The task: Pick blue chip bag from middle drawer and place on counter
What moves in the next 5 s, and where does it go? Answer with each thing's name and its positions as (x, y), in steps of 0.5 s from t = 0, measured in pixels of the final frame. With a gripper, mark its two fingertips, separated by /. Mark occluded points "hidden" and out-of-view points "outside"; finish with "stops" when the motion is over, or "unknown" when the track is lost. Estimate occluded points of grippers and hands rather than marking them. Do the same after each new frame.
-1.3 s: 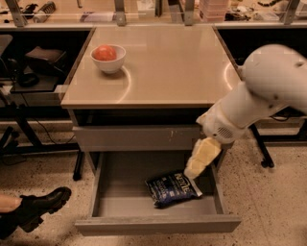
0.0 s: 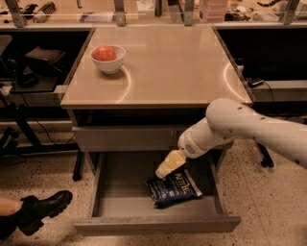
robot gripper: (159, 175)/(181, 143) (159, 185)/(182, 160) (156, 190)/(179, 166) (151, 197)/(175, 171) (146, 205)/(170, 176) (149, 204)/(172, 177) (152, 203)/(174, 179) (155, 202)/(174, 181) (156, 201)/(171, 183) (157, 200)/(168, 184) (158, 200)/(167, 185)

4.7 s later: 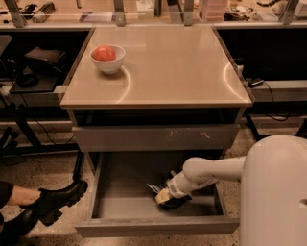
blue chip bag: (171, 192) (171, 192) (181, 197) (190, 201) (193, 193) (201, 186) (207, 180) (208, 168) (212, 133) (218, 94) (218, 87)
robot gripper: (158, 200)/(167, 185) (158, 200)/(167, 185) (167, 202)/(176, 188) (176, 204)/(185, 191) (178, 196)/(188, 184) (184, 188)/(193, 175) (188, 183)/(196, 169) (188, 170)/(197, 157) (190, 134)/(199, 120) (192, 96)/(202, 81) (192, 90)/(201, 74)

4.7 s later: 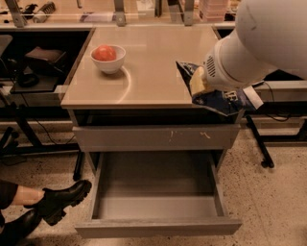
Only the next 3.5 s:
blue chip bag: (218, 87) (217, 75) (214, 39) (208, 17) (201, 27) (194, 42) (191, 50) (192, 50)
robot gripper: (193, 90)/(202, 74) (192, 78)/(201, 63) (191, 43)/(200, 28) (187, 20)/(196, 9) (183, 30)/(192, 19) (178, 45)/(188, 35) (177, 51)/(186, 42) (177, 51)/(186, 42)

